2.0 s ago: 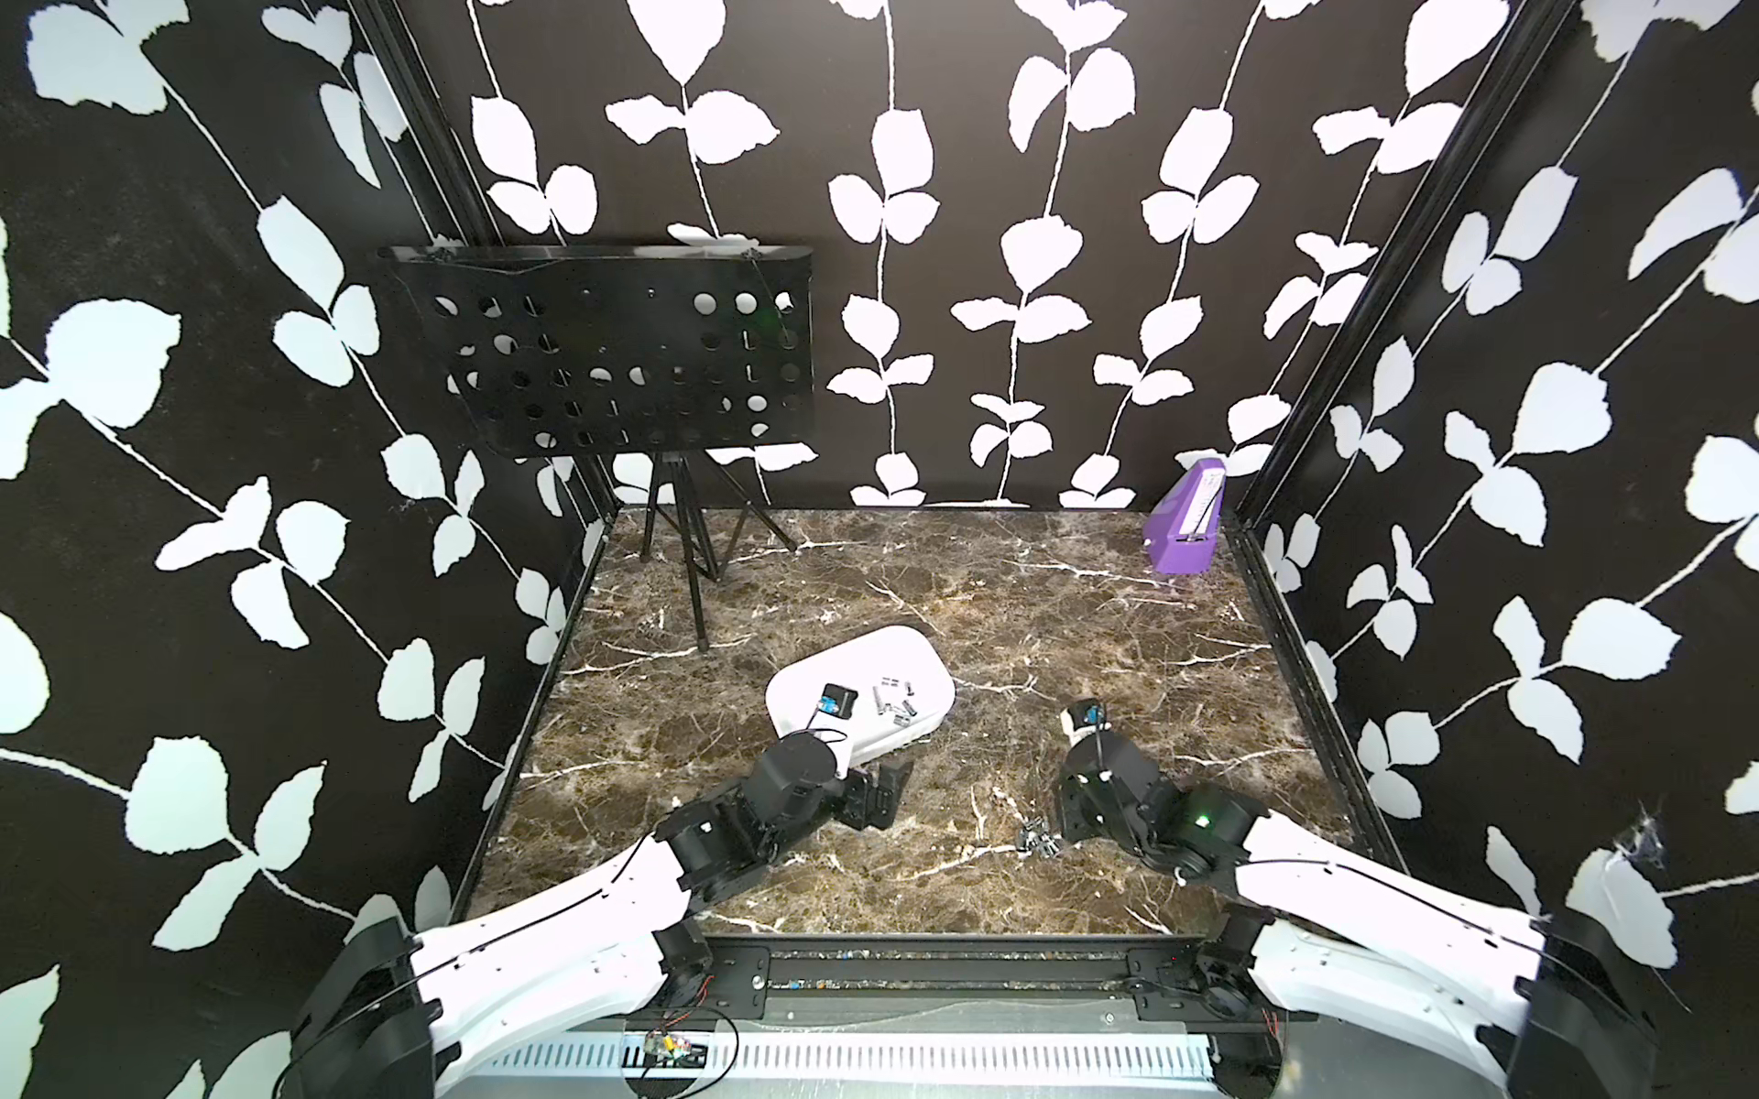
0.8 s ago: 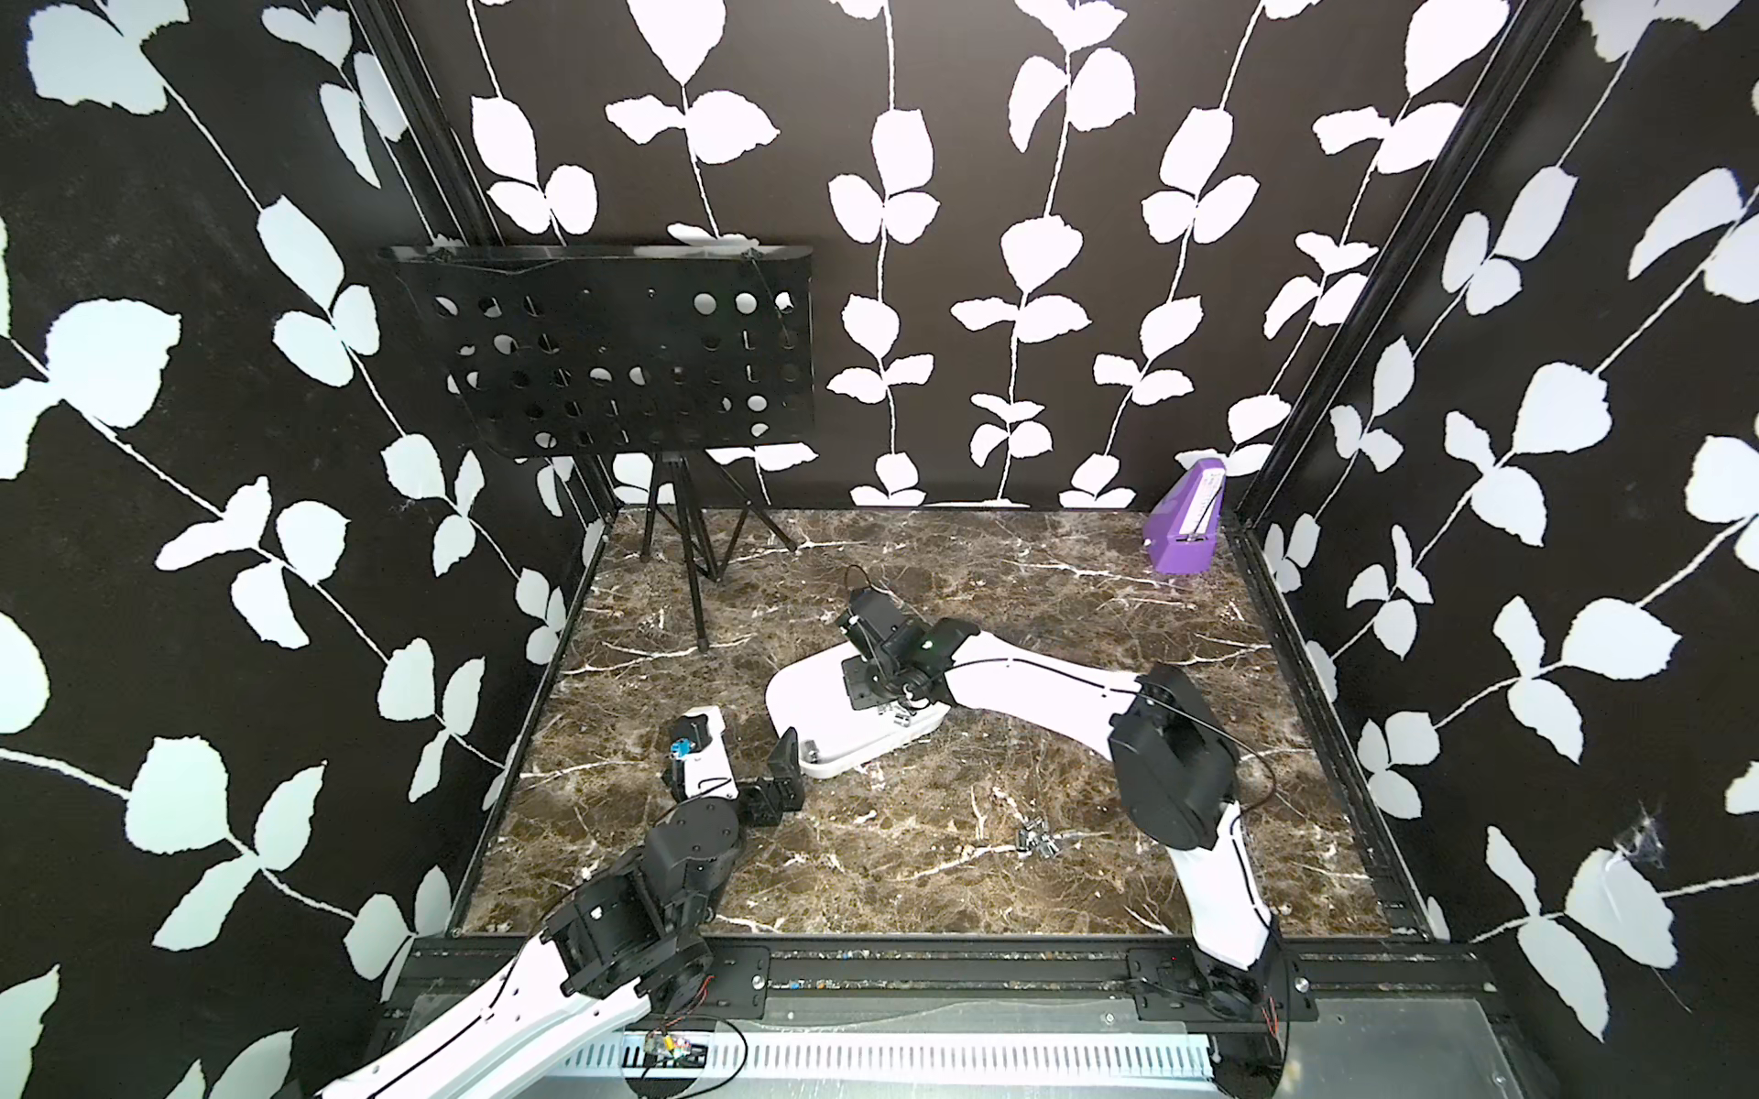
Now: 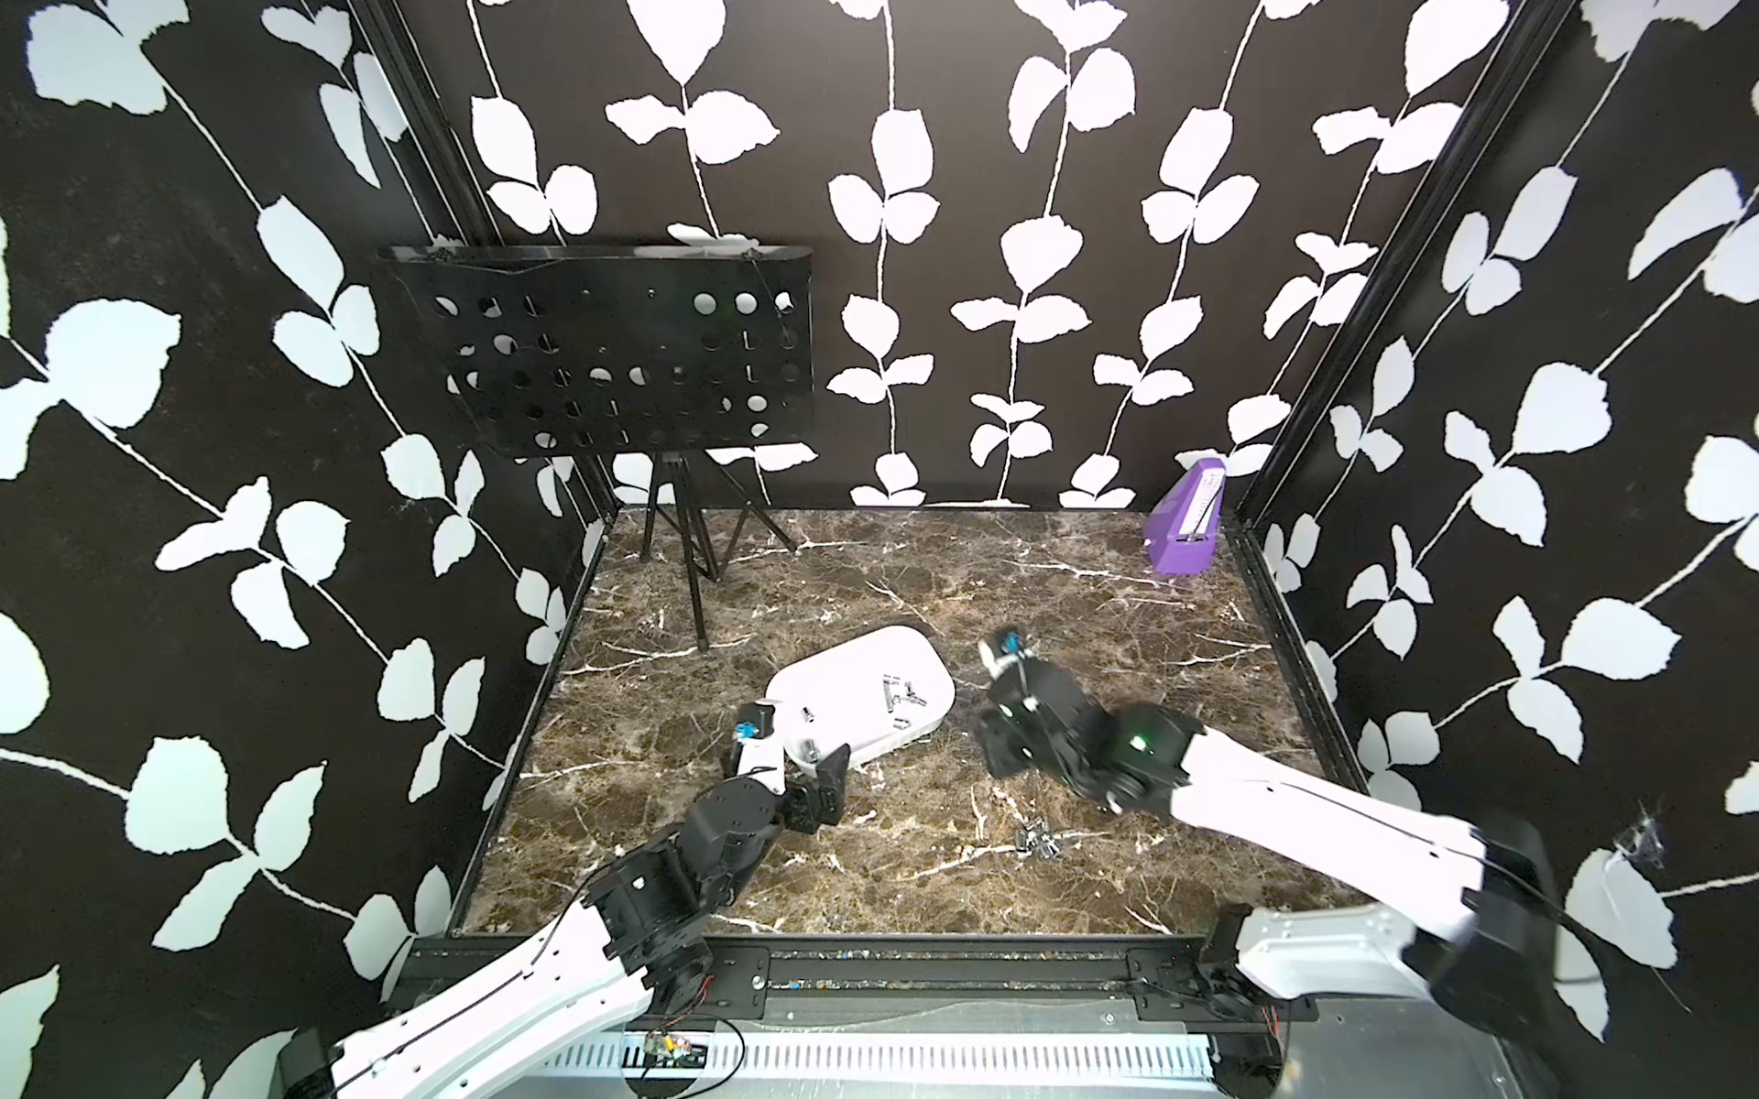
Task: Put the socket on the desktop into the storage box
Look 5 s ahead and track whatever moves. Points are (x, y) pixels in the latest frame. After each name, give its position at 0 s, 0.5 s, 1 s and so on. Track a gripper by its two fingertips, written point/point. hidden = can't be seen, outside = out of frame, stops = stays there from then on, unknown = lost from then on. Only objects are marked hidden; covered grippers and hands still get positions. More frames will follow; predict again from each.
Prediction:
robot's left gripper: (784, 738)/(846, 749) (860, 755)/(915, 779) (863, 758)/(919, 783) (864, 759)/(920, 783) (863, 760)/(920, 784) (863, 759)/(920, 784) (863, 760)/(920, 784) (863, 760)/(920, 784) (863, 760)/(920, 784) (830, 731)/(893, 750) (761, 728)/(832, 735)
robot's right gripper: (969, 725)/(1002, 715) (1074, 817)/(1103, 814) (1080, 839)/(1104, 837) (1072, 839)/(1096, 838) (1063, 842)/(1087, 840) (1062, 842)/(1085, 840) (1059, 838)/(1079, 836) (1057, 834)/(1074, 832) (1057, 828)/(1068, 827) (1042, 793)/(1053, 792) (902, 720)/(913, 717)

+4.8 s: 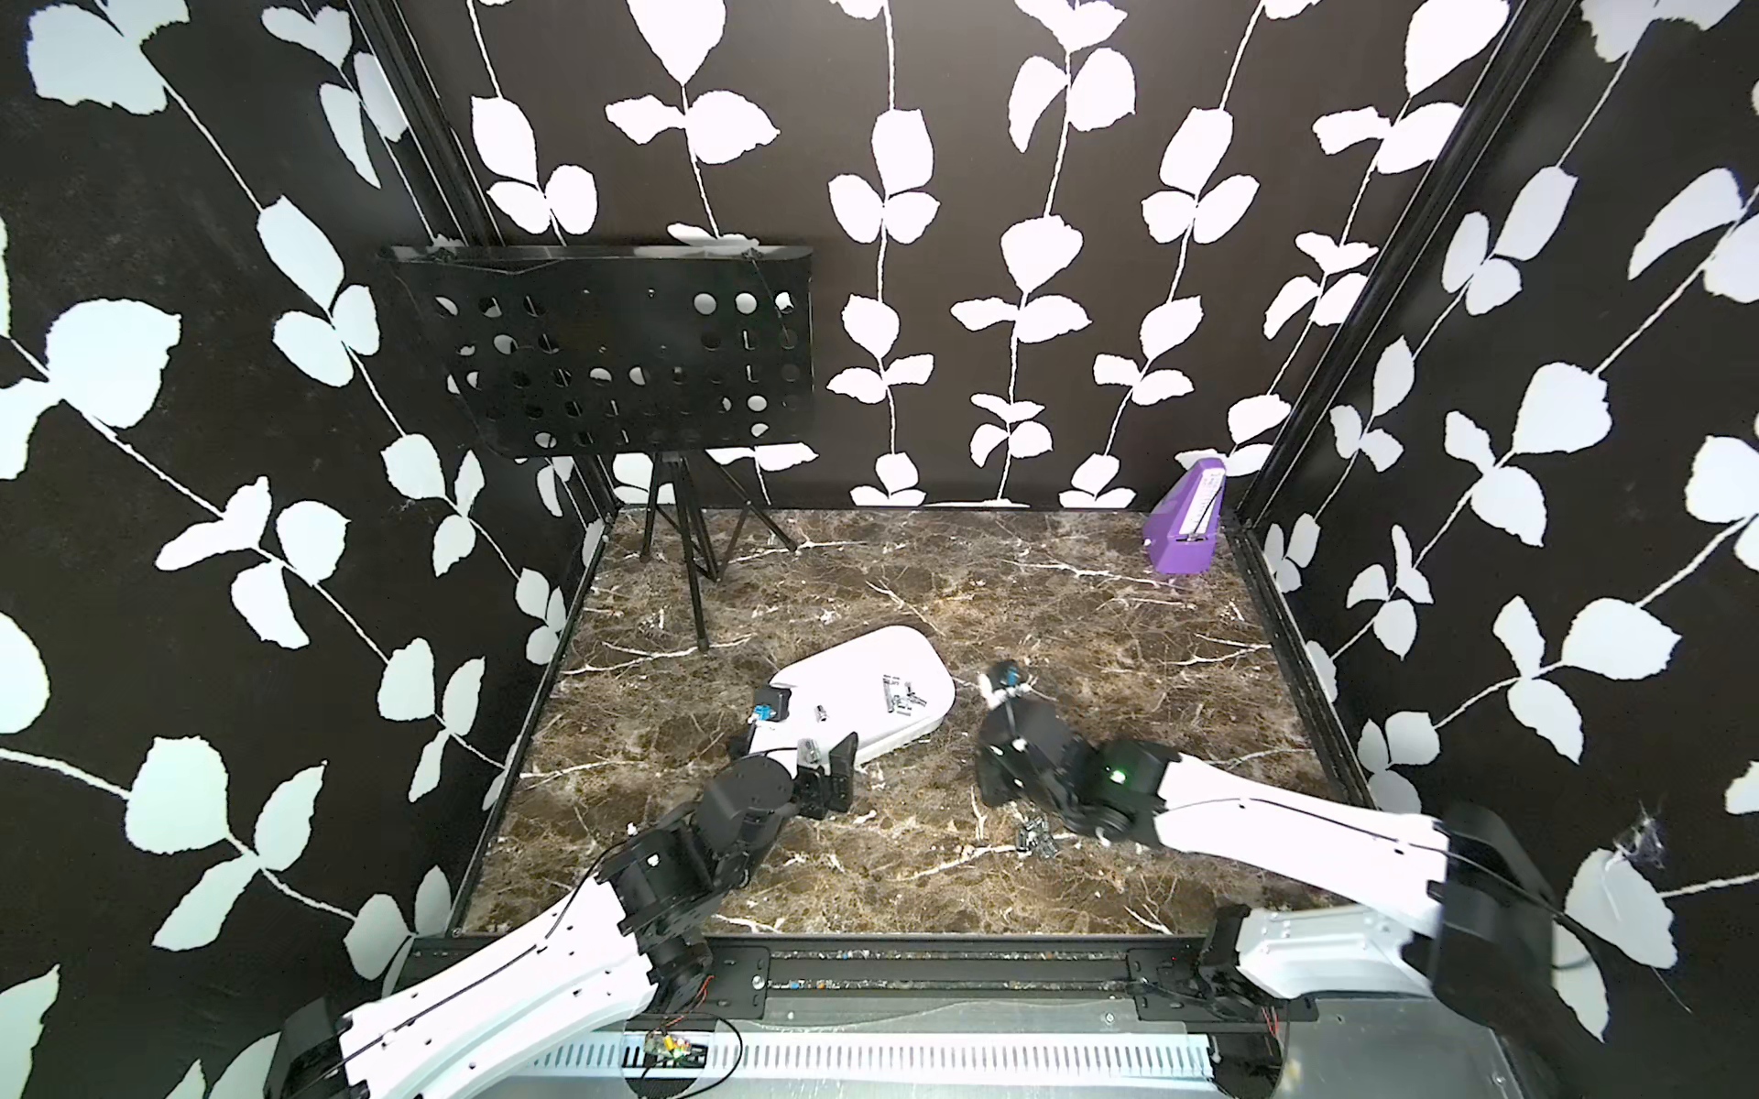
robot's left gripper: (786, 724)/(854, 737) (755, 728)/(827, 732) (760, 729)/(831, 735) (813, 737)/(876, 756) (846, 750)/(905, 774) stops
robot's right gripper: (976, 753)/(987, 750) (860, 700)/(872, 697) (871, 696)/(897, 689) (994, 781)/(1016, 774) (1061, 832)/(1077, 827) (1049, 844)/(1064, 840) (1050, 848)/(1063, 844) (1051, 851)/(1065, 846) (1047, 853)/(1069, 846) (1040, 849)/(1064, 841) (1039, 845)/(1053, 840)

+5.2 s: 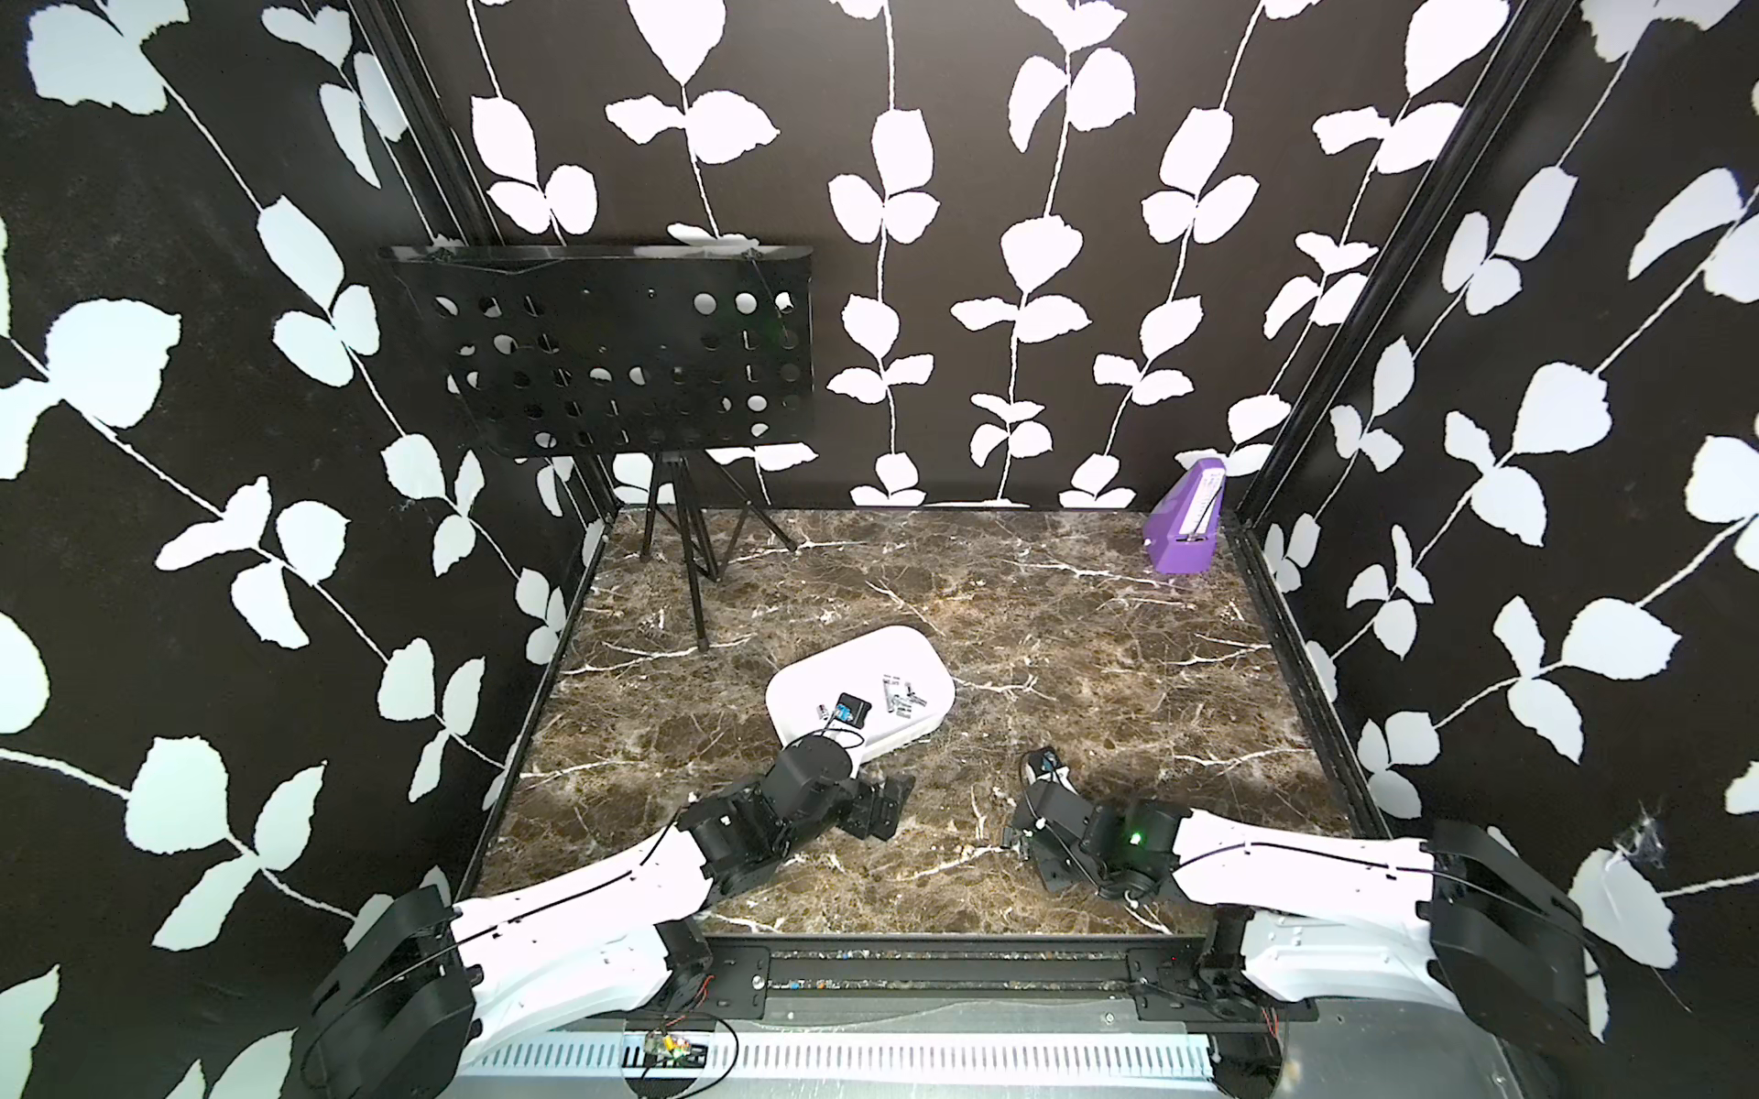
robot's left gripper: (854, 754)/(912, 780) (854, 754)/(912, 780) (853, 754)/(911, 780) (816, 732)/(880, 750) (771, 728)/(841, 736) (742, 735)/(815, 736) (750, 734)/(822, 737) (812, 746)/(875, 763) (844, 752)/(904, 775) stops
robot's right gripper: (1043, 843)/(1054, 840) (1044, 847)/(1060, 842) (1046, 845)/(1052, 843) (1054, 826)/(1059, 824) (985, 757)/(990, 755) (862, 706)/(867, 704) (873, 702)/(893, 695) (1020, 785)/(1043, 776) (1047, 825)/(1073, 817) (1044, 833)/(1065, 826) (1046, 832)/(1061, 827)

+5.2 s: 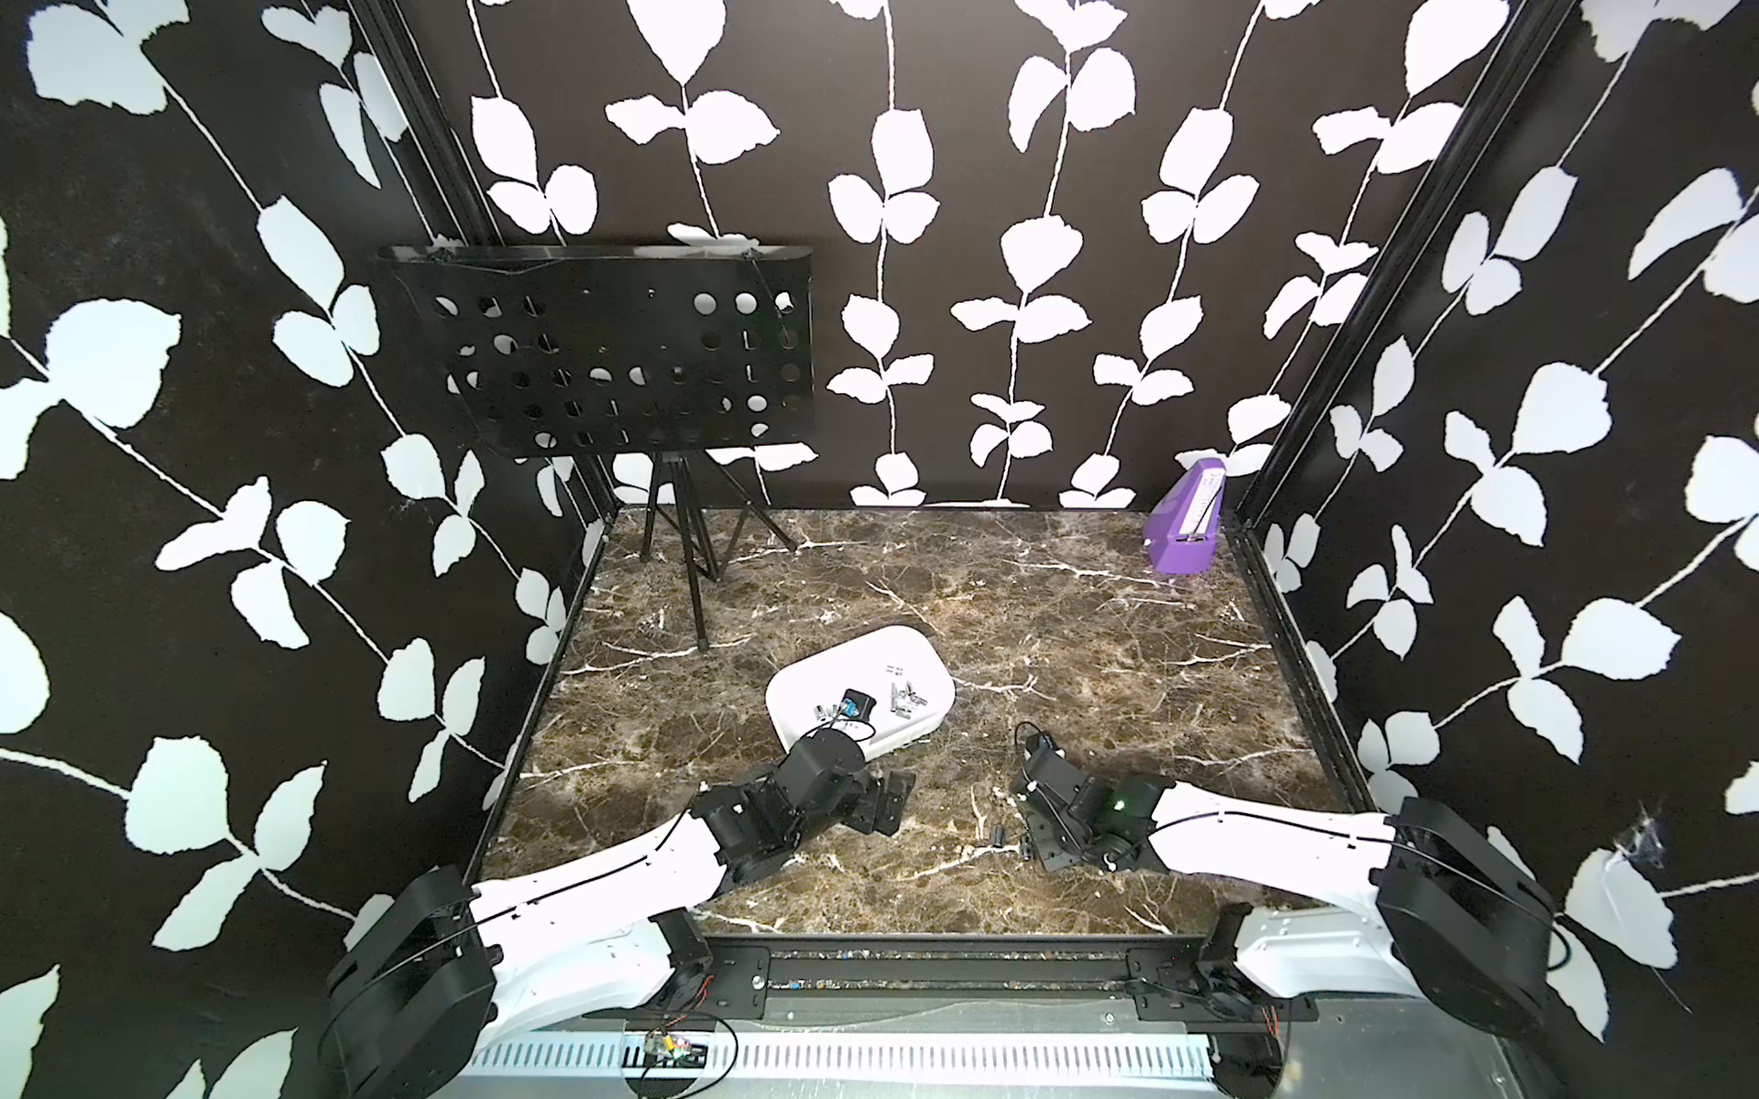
robot's left gripper: (853, 755)/(912, 778) (853, 753)/(912, 777) (853, 753)/(912, 776) (852, 749)/(911, 772) (821, 732)/(885, 749) (763, 735)/(833, 740) (767, 738)/(836, 743) (766, 738)/(836, 742) (786, 740)/(854, 750) (835, 749)/(896, 768) (852, 756)/(910, 777)
robot's right gripper: (1045, 830)/(1059, 826) (1044, 824)/(1059, 821) (1041, 820)/(1050, 818) (1043, 821)/(1049, 820) (1046, 818)/(1051, 817) (987, 749)/(991, 748) (867, 674)/(872, 673) (850, 674)/(873, 670) (936, 716)/(960, 710) (1024, 794)/(1048, 791) (1022, 811)/(1045, 812)

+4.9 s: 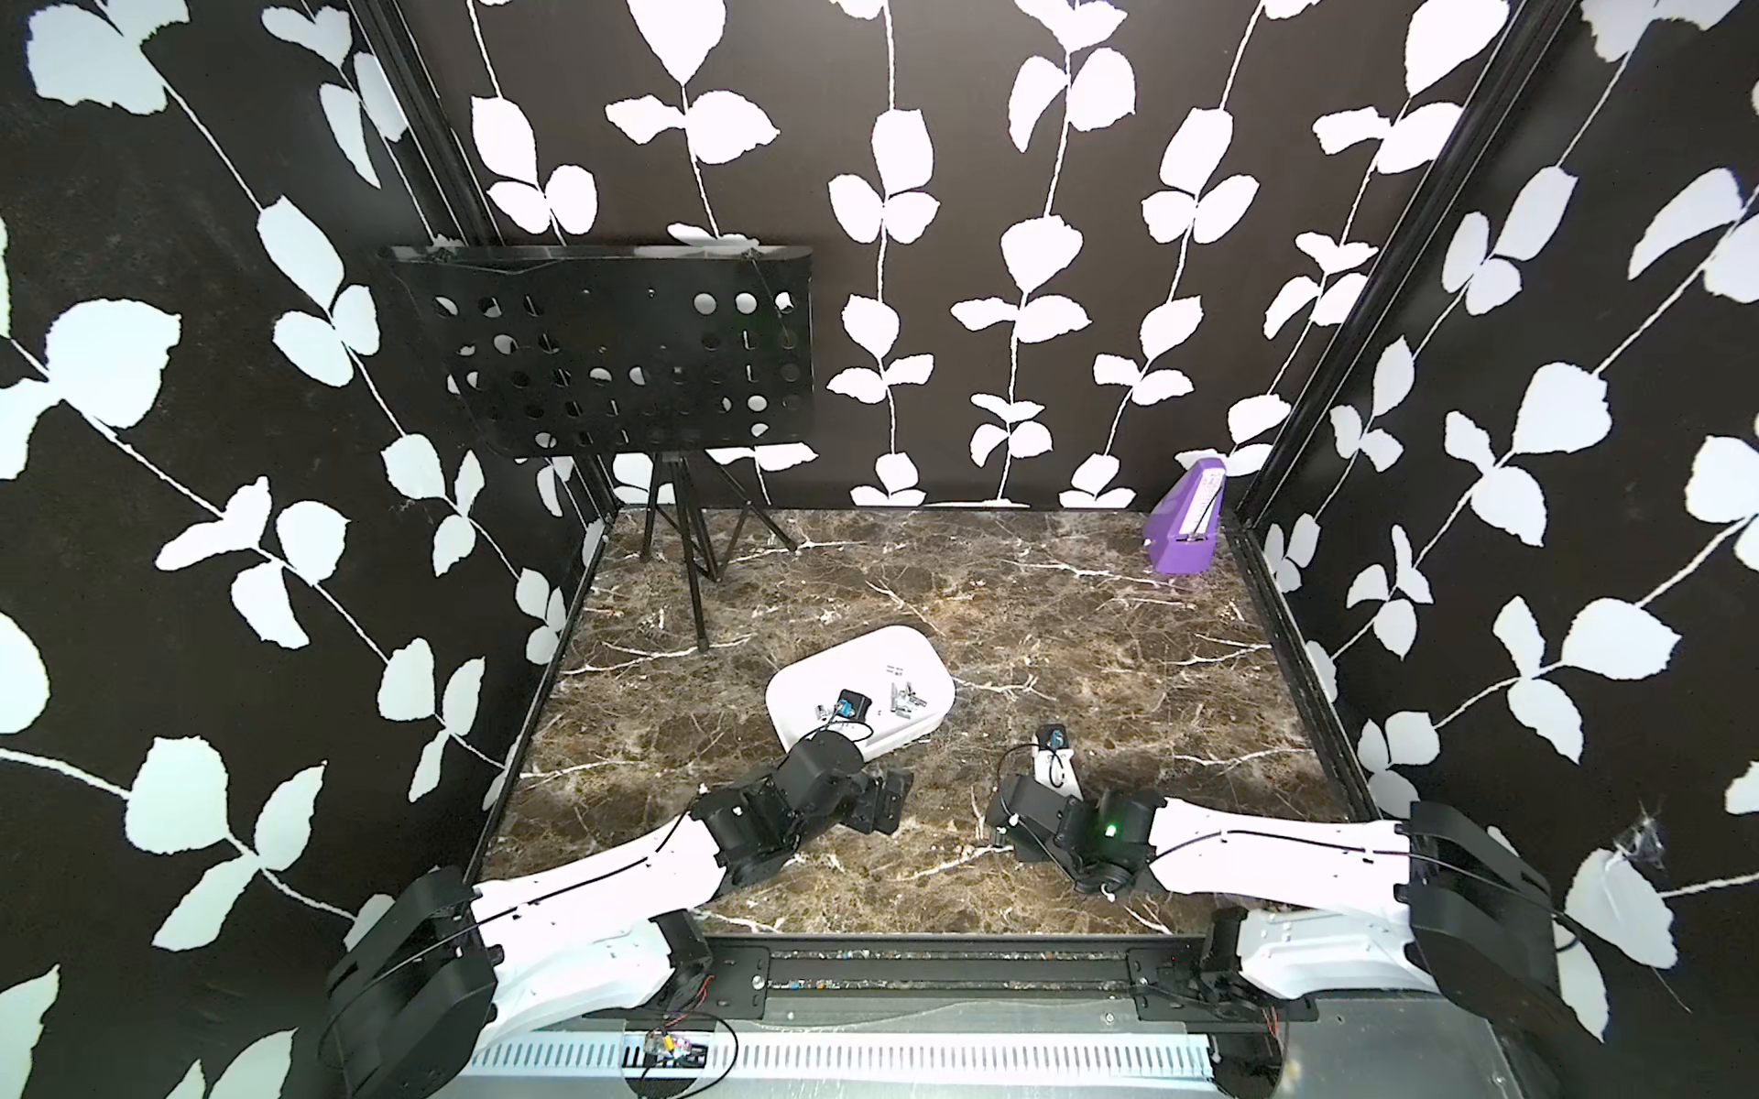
robot's left gripper: (851, 756)/(910, 777) (854, 756)/(912, 776) (854, 756)/(912, 776) (854, 756)/(912, 776) (854, 756)/(912, 776) (853, 754)/(912, 774) (820, 741)/(884, 755) (770, 731)/(838, 736) (756, 732)/(824, 733) (782, 733)/(847, 740) (849, 751)/(907, 771)
robot's right gripper: (1023, 812)/(1046, 813) (1024, 812)/(1043, 814) (1024, 817)/(1038, 819) (1022, 816)/(1029, 817) (1020, 815)/(1028, 817) (1018, 810)/(1024, 812) (1019, 791)/(1023, 791) (900, 701)/(903, 701) (863, 696)/(874, 694) (903, 705)/(927, 700) (1001, 820)/(1027, 815)

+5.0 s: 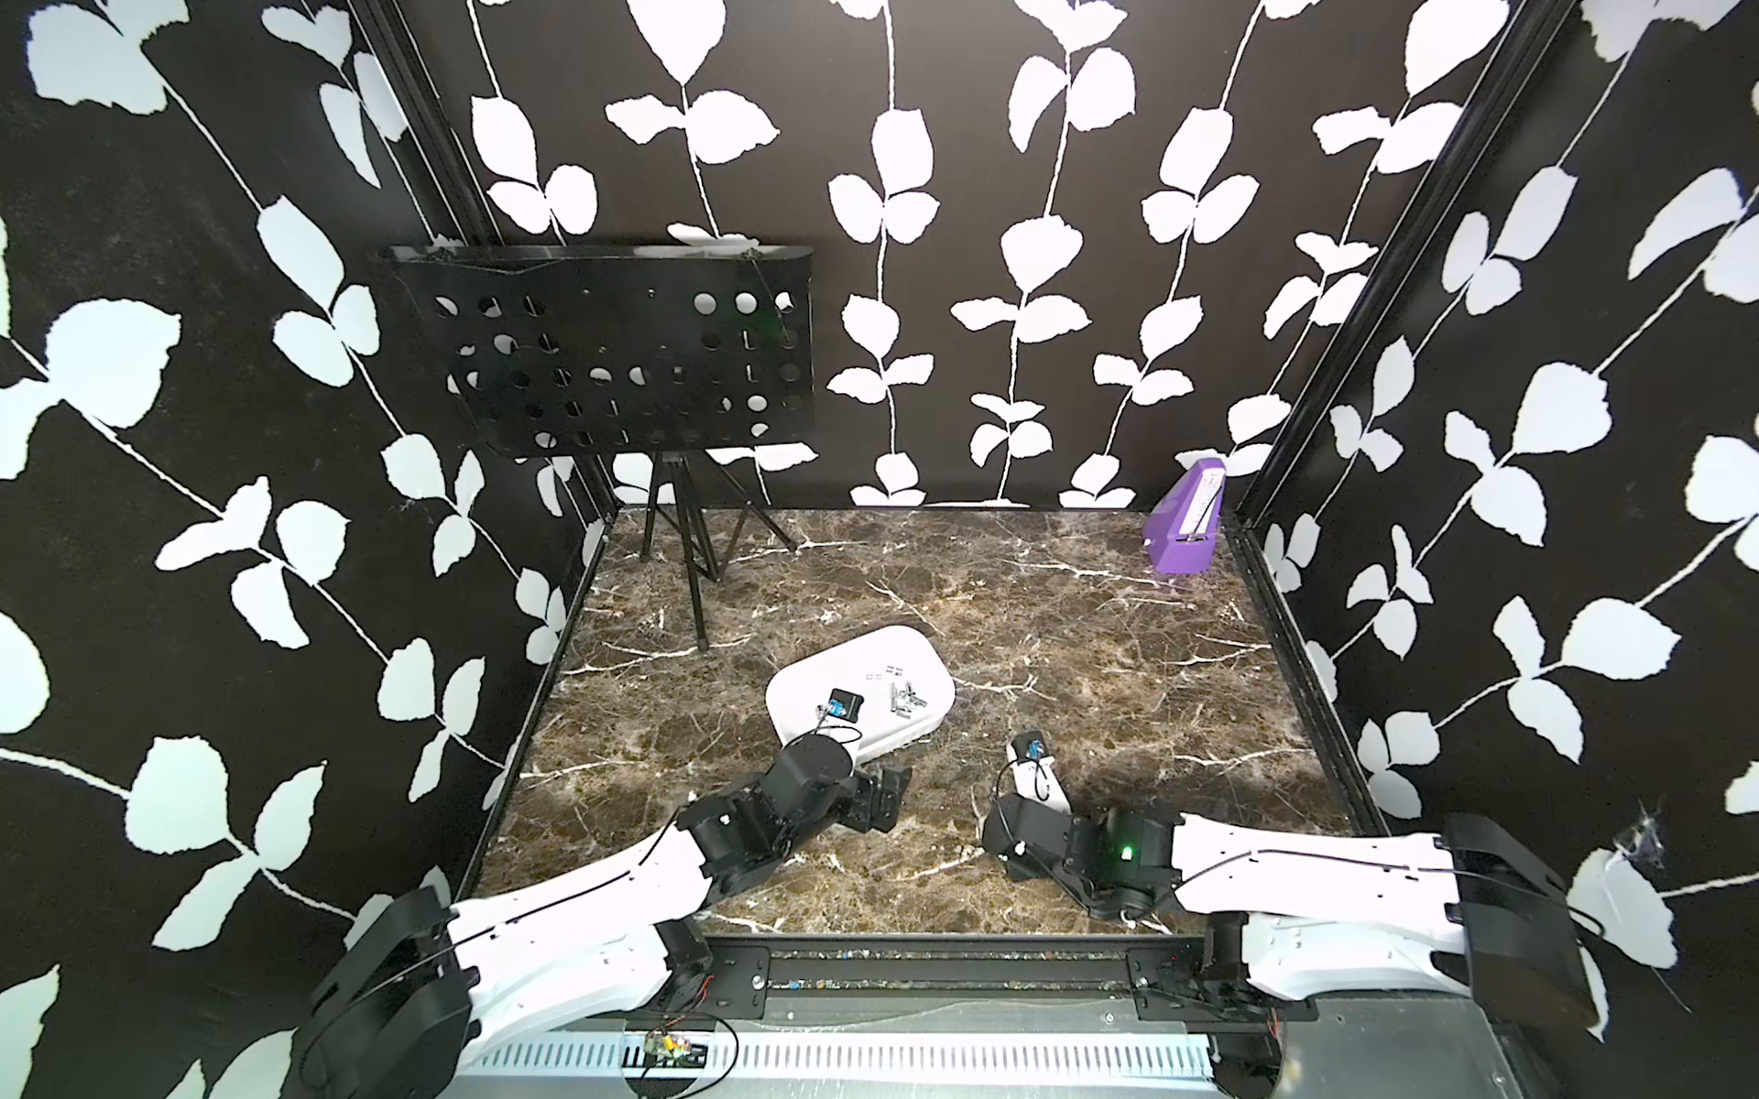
robot's left gripper: (849, 751)/(907, 771) (854, 751)/(912, 771) (851, 745)/(910, 765) (850, 745)/(910, 764) (819, 732)/(882, 745) (757, 732)/(824, 733) (744, 737)/(812, 734) (744, 737)/(812, 735) (806, 743)/(867, 756) (840, 751)/(898, 769) (848, 753)/(906, 772)
robot's right gripper: (1000, 820)/(1026, 815) (991, 841)/(1017, 837) (985, 843)/(1010, 840) (983, 842)/(996, 840) (985, 832)/(995, 831) (941, 734)/(952, 733) (846, 688)/(856, 685) (856, 680)/(880, 675) (963, 758)/(990, 754) (1028, 837)/(1057, 836) (1016, 848)/(1047, 848)

